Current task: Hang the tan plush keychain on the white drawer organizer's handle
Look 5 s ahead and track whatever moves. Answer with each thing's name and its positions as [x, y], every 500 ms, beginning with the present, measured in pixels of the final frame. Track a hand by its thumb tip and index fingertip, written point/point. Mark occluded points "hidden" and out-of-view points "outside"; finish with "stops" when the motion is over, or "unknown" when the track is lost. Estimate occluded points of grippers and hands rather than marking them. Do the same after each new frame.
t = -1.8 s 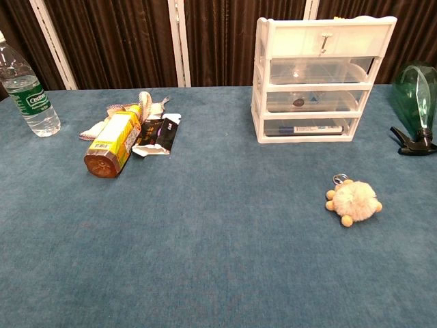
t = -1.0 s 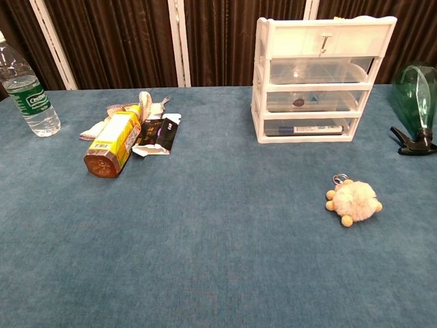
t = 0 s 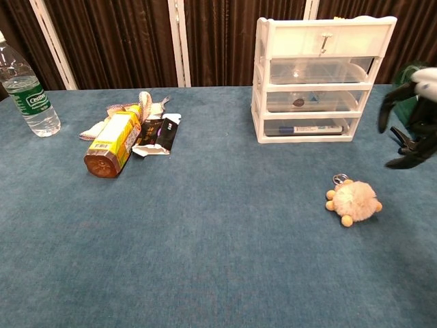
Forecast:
tan plush keychain: [354, 200] [354, 200] [354, 200] [358, 198] [379, 182] [381, 180] [381, 181] stops
right robot hand: [387, 165]/[381, 131] [355, 178]/[352, 145] [331, 191]/[329, 159] [341, 201]/[338, 164] [387, 179]/[383, 143] [364, 177]/[361, 145] [350, 179]/[350, 154] [344, 182]/[346, 164] [345, 187]/[347, 169] [345, 187]/[347, 178] [346, 186]/[347, 178]

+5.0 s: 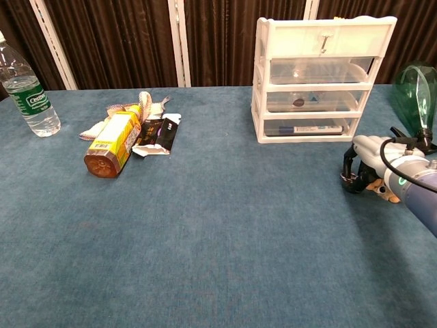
tan plush keychain: [382, 184] [382, 181] [349, 145] [338, 111] [334, 92] [327, 87] [324, 85] [324, 86] [322, 84] [324, 81] [327, 84]
right robot hand: [346, 186]/[347, 178] [340, 169]/[342, 164] [348, 121]/[352, 115] [350, 75]/[356, 68] [342, 52]/[348, 46] [333, 47]/[338, 40] [326, 44]/[331, 37] [324, 45]/[329, 38] [325, 42]/[330, 35] [330, 38]/[335, 30] [330, 42]/[335, 34]

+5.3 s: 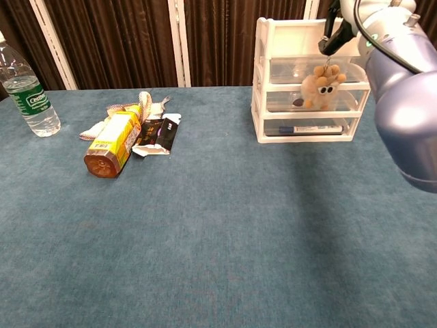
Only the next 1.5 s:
tan plush keychain: [322, 85] [320, 94] [315, 99] [315, 98]
right robot hand: [322, 45]/[327, 37] [311, 53]/[315, 40] [305, 65]/[312, 31] [382, 79]/[412, 42]

